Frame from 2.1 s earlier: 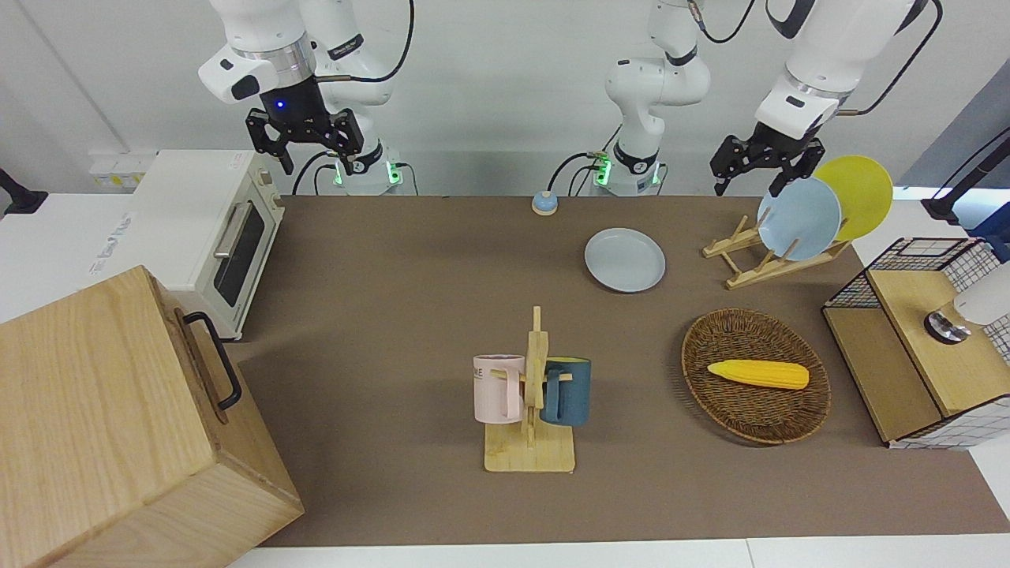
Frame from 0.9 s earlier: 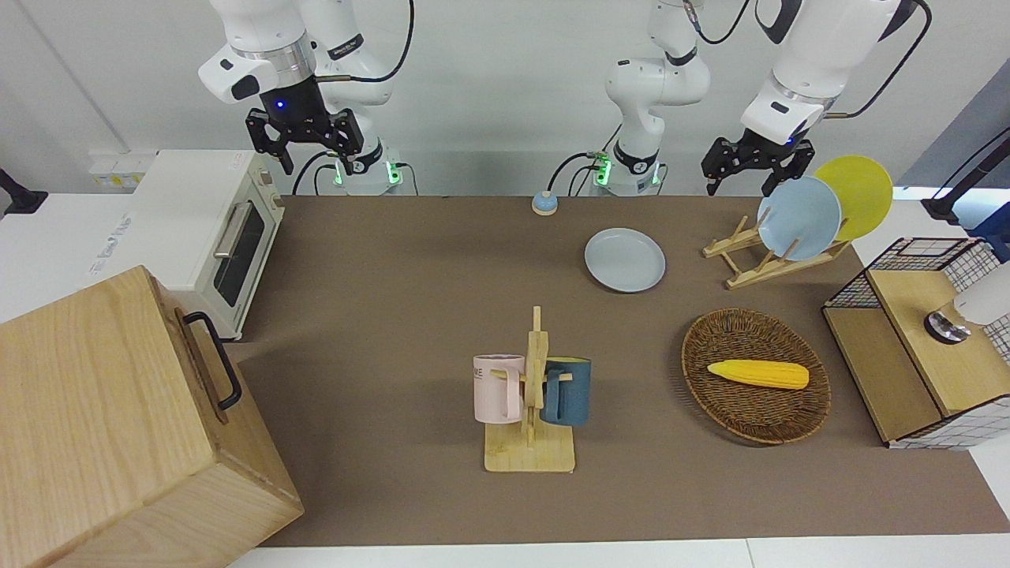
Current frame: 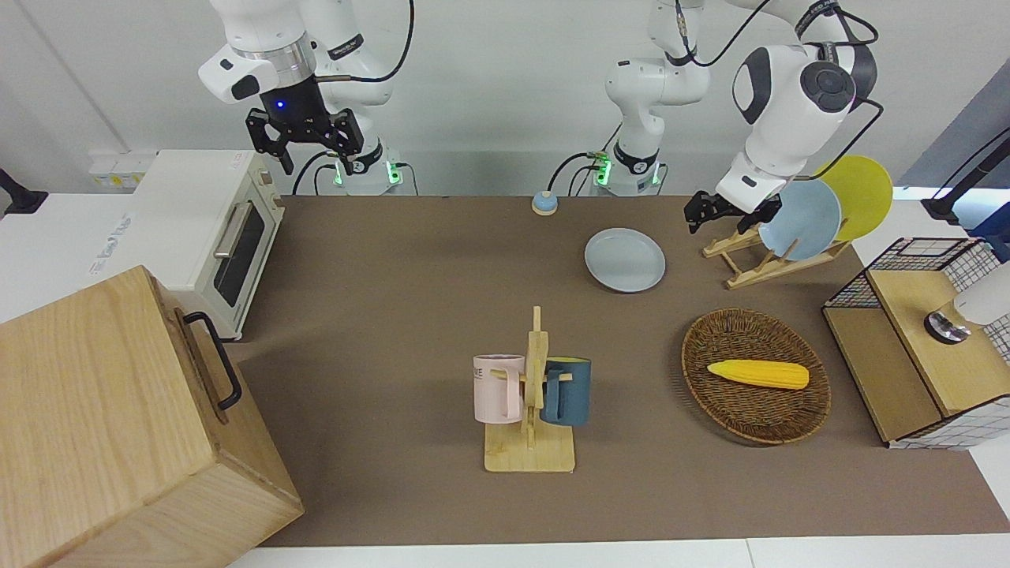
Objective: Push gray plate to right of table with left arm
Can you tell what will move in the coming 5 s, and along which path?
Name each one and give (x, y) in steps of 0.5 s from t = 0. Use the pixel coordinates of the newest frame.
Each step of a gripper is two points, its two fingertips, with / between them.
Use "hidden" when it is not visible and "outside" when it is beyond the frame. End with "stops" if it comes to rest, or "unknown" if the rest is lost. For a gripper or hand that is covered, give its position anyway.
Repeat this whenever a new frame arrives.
gray plate: (625, 259) (625, 259) (625, 259) (625, 259) (625, 259) (625, 259) (624, 261) (598, 264) (563, 266) (535, 265) (506, 264)
robot's left gripper: (693, 230)/(738, 230) (681, 244)/(720, 244) (663, 252)/(698, 253) (657, 254)/(687, 255) (658, 255)/(678, 255) (655, 255)/(673, 255) (660, 255)/(661, 255) (637, 256)/(638, 256) (599, 257)/(599, 257) (569, 255)/(570, 254) (540, 255)/(541, 255)

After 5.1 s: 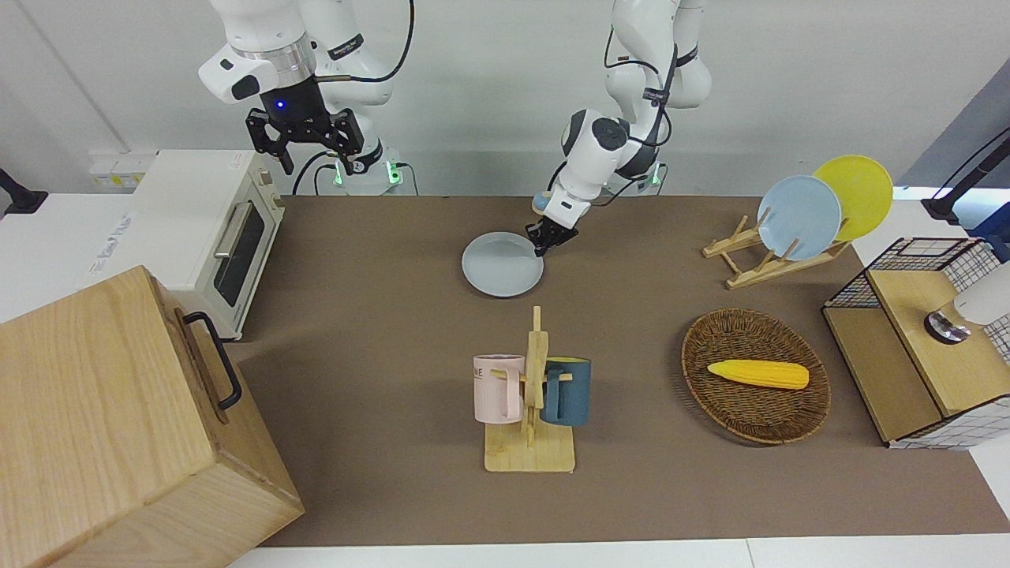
gray plate: (502, 263) (483, 263) (466, 264) (450, 264) (440, 265) stops
robot's left gripper: (538, 255)/(539, 254) (522, 254)/(523, 254) (499, 254)/(499, 254) (487, 252)/(487, 251) (476, 254)/(477, 254) (467, 255)/(487, 253) (467, 259)/(499, 254) (484, 259)/(516, 252) (533, 248)/(567, 240) (606, 242)/(643, 238) (668, 236)/(708, 237)

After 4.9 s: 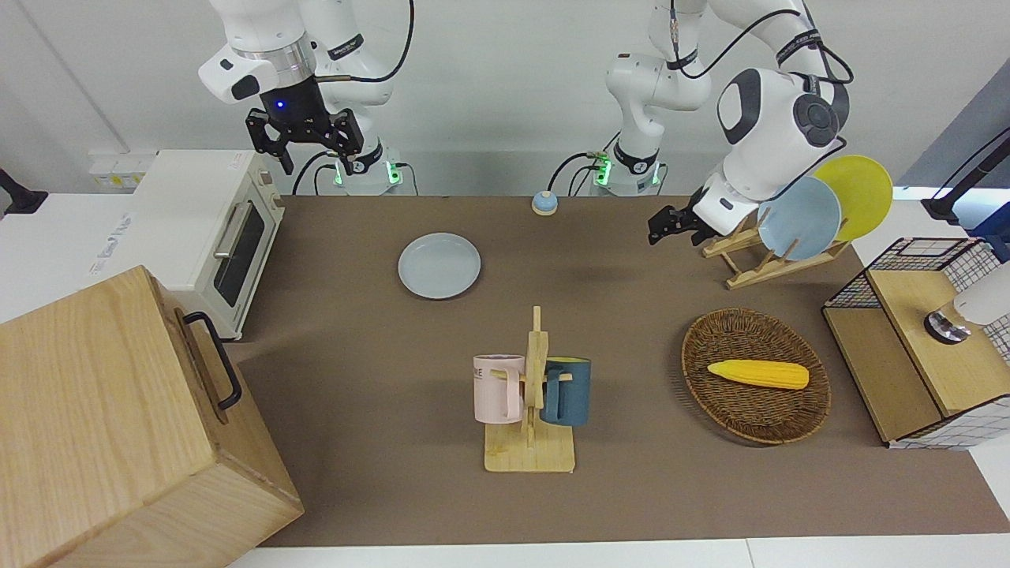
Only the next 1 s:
robot's left gripper: (653, 240)/(692, 241) (697, 219)/(744, 219) (733, 210)/(780, 207)

